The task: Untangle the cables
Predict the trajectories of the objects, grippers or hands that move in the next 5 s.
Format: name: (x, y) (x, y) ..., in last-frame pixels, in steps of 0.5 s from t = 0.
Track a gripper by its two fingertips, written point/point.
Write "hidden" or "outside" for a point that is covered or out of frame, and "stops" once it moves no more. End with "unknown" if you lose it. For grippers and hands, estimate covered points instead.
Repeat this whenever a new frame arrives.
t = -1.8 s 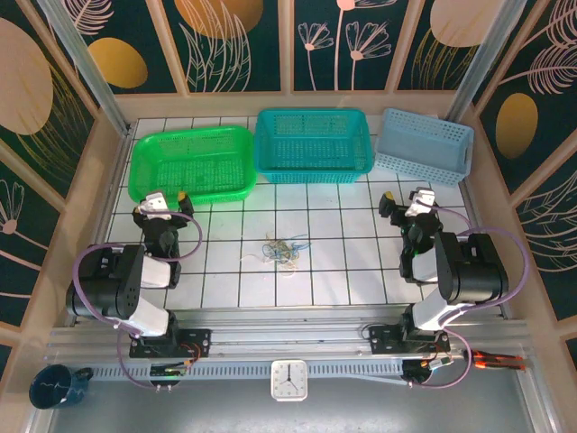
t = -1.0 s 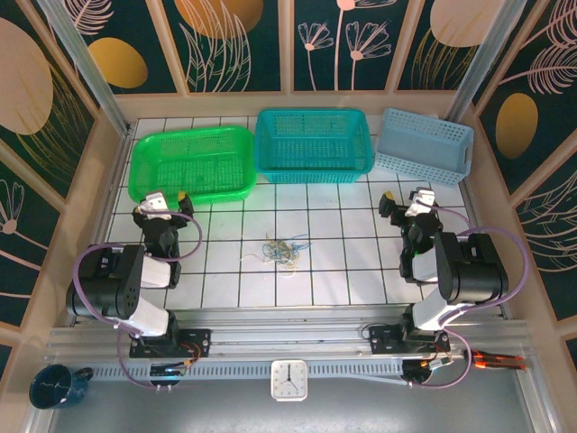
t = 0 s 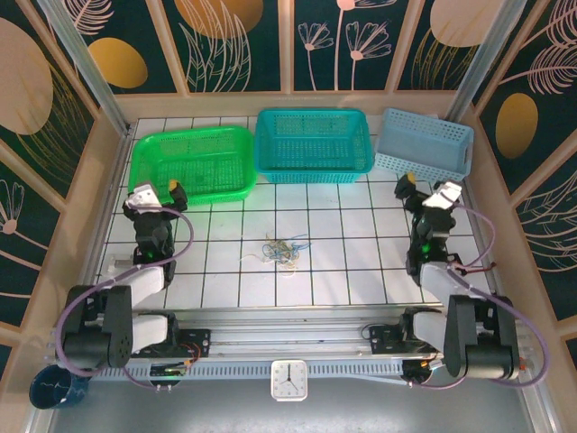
tangled cable bundle: (282, 252) (282, 252) (282, 252) (282, 252) (279, 251) (275, 251) (276, 252) (276, 252) (276, 252) (277, 250) (280, 240)
yellow cable: (278, 250) (278, 250) (278, 250) (278, 250) (275, 248) (272, 246) (272, 246) (272, 246) (272, 246) (274, 243) (277, 231)
robot's left gripper: (137, 193)/(169, 182) (145, 181)/(175, 170) (195, 192)/(222, 187) (212, 222)/(241, 218) (215, 219)/(243, 214) (224, 219)/(249, 217) (237, 224)/(256, 222) (256, 228)/(266, 228) (259, 232)/(265, 232) (268, 220)/(268, 220) (277, 205)/(277, 205)
robot's right gripper: (412, 174)/(442, 187) (383, 160)/(405, 175) (305, 211)/(325, 213) (289, 251)/(299, 250) (287, 252)/(291, 251) (277, 239)/(286, 239) (287, 231)/(308, 233) (292, 234)/(314, 236) (292, 235)/(313, 236) (280, 229)/(301, 229) (275, 224)/(295, 222)

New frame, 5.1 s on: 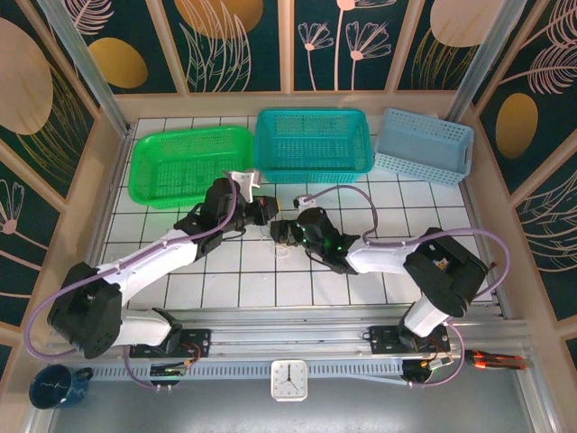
tangled cable bundle: (281, 235) (285, 219) (289, 217) (289, 217) (289, 216) (289, 216) (289, 216) (290, 217) (290, 230) (288, 252) (288, 256)
yellow cable: (279, 226) (282, 210) (282, 207) (266, 178) (250, 149) (220, 163) (201, 176) (191, 183) stops
white cable: (279, 240) (284, 223) (288, 222) (288, 221) (288, 221) (288, 221) (288, 221) (289, 222) (289, 235) (286, 257) (286, 261)
robot's left gripper: (279, 203)/(279, 203) (282, 192)/(282, 192) (283, 190)/(283, 190) (279, 185)/(279, 185) (235, 128)/(235, 128) (200, 141)/(200, 141) (186, 151)/(203, 145) (187, 142)/(213, 133) (225, 177)/(249, 171) (240, 205)/(261, 198) (248, 219)/(269, 215)
robot's right gripper: (275, 224)/(294, 221) (282, 222)/(297, 222) (292, 226)/(312, 226) (293, 225)/(313, 223) (306, 235)/(326, 235) (314, 235)/(334, 236) (298, 212)/(318, 214) (280, 197)/(299, 197) (286, 219)/(301, 219) (284, 235)/(302, 233) (291, 225)/(309, 225)

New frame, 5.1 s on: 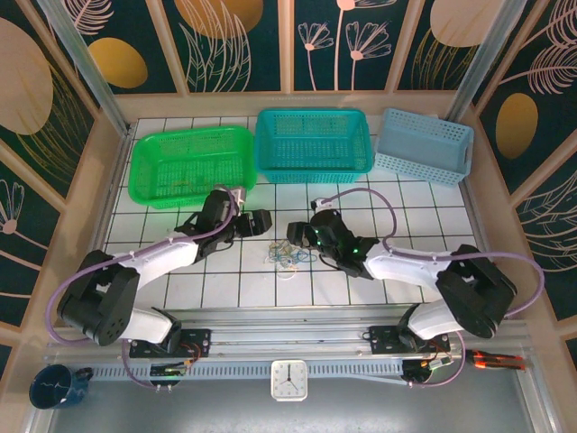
tangled cable bundle: (288, 256) (288, 256) (288, 252) (289, 241) (286, 225) (288, 221) (285, 226) (286, 229) (293, 229) (312, 231) (331, 233)
white cable: (286, 261) (286, 261) (286, 256) (288, 243) (286, 227) (288, 224) (285, 228) (286, 230) (293, 230) (312, 232) (330, 234)
robot's left gripper: (247, 221)/(268, 218) (243, 220)/(266, 217) (241, 219)/(266, 216) (239, 217)/(264, 217) (247, 205)/(269, 211) (258, 211)/(278, 220) (263, 209)/(283, 218) (271, 211)/(285, 217) (274, 216)/(283, 219) (274, 224)/(281, 227) (270, 227)/(281, 230)
robot's right gripper: (292, 227)/(308, 227) (296, 225)/(306, 228) (292, 224)/(292, 224) (288, 195)/(288, 195) (288, 183)/(288, 183) (282, 188)/(282, 188) (278, 194)/(278, 194) (274, 194)/(274, 194) (287, 157)/(287, 157) (318, 108)/(318, 109) (326, 126)/(326, 126)

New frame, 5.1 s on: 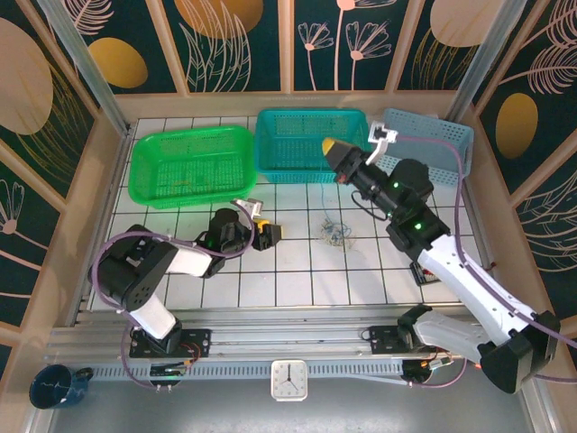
tangled cable bundle: (334, 234) (334, 236) (333, 238) (324, 238) (295, 234) (292, 228) stops
white cable: (334, 235) (333, 236) (333, 237) (324, 237) (295, 235) (292, 231) stops
robot's left gripper: (269, 224)/(282, 228) (263, 212)/(284, 217) stops
robot's right gripper: (326, 141)/(326, 141) (333, 209)/(333, 209) (293, 212)/(311, 212) (327, 219)/(348, 226) (285, 222)/(305, 223) (318, 220)/(327, 222) (309, 240)/(315, 241) (304, 237)/(310, 239) (307, 236)/(308, 237) (312, 227)/(315, 228) (308, 233)/(311, 233)

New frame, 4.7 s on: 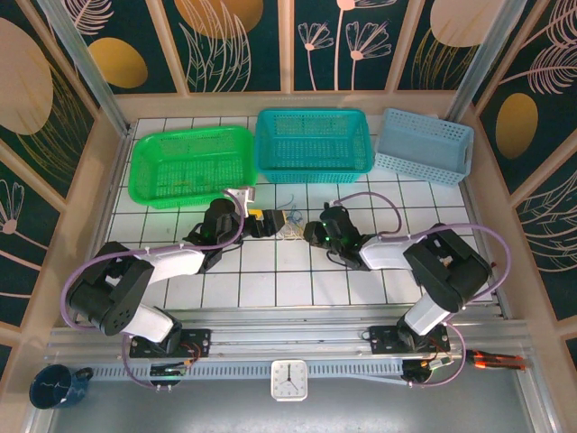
tangled cable bundle: (291, 225) (291, 225) (291, 225) (291, 225) (290, 225) (289, 224) (290, 223) (290, 222) (295, 217) (292, 203) (300, 209)
white cable: (291, 228) (291, 228) (291, 228) (291, 228) (291, 228) (291, 228) (292, 227) (293, 226) (297, 216) (296, 197) (301, 200)
robot's left gripper: (262, 212)/(283, 213) (262, 213)/(283, 214) (269, 211)/(293, 215) (267, 213)/(294, 218) (258, 219)/(286, 225) (258, 220)/(286, 225) (258, 220)/(286, 225) (258, 220)/(286, 225) (259, 198)/(288, 202) (262, 201)/(290, 207) (271, 199)/(296, 209)
robot's right gripper: (308, 229)/(315, 231) (308, 233)/(308, 233) (312, 218)/(312, 218) (310, 236)/(325, 241) (305, 239)/(321, 247) (315, 232)/(327, 238) (312, 232)/(319, 236) (313, 231)/(314, 231) (307, 190)/(307, 190) (307, 170)/(307, 170) (306, 174)/(306, 174)

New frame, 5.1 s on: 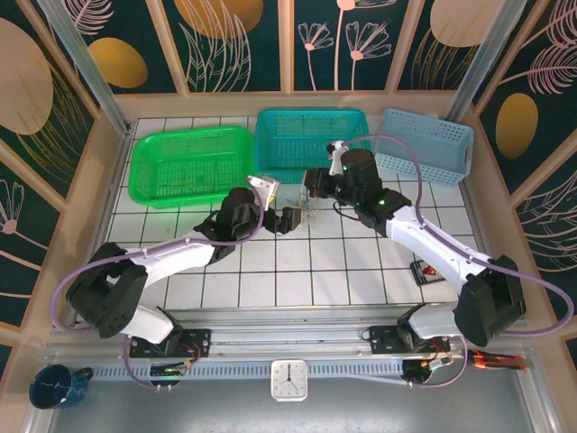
tangled cable bundle: (302, 211) (297, 219) (291, 226) (294, 226) (294, 228) (294, 229) (293, 235) (287, 248) stops
white cable: (303, 201) (299, 200) (295, 198) (301, 183) (300, 191) (300, 192) (306, 166) (339, 108) (337, 124) (327, 132) (317, 142)
robot's left gripper: (274, 197)/(299, 208) (288, 195)/(303, 203) (289, 214)/(297, 218) (285, 227)/(293, 230) (279, 213)/(296, 222) (292, 196)/(310, 207) (298, 214)/(304, 217) (288, 230)/(295, 234) (284, 210)/(305, 220) (263, 200)/(290, 205) (253, 166)/(279, 166)
robot's right gripper: (306, 176)/(306, 176) (297, 181)/(297, 181) (300, 152)/(300, 152) (315, 114)/(316, 114) (312, 129)/(312, 129) (307, 135)/(307, 135) (316, 105)/(316, 105) (391, 44)/(391, 44) (384, 52)/(385, 52) (358, 57)/(358, 57) (330, 97)/(330, 97)

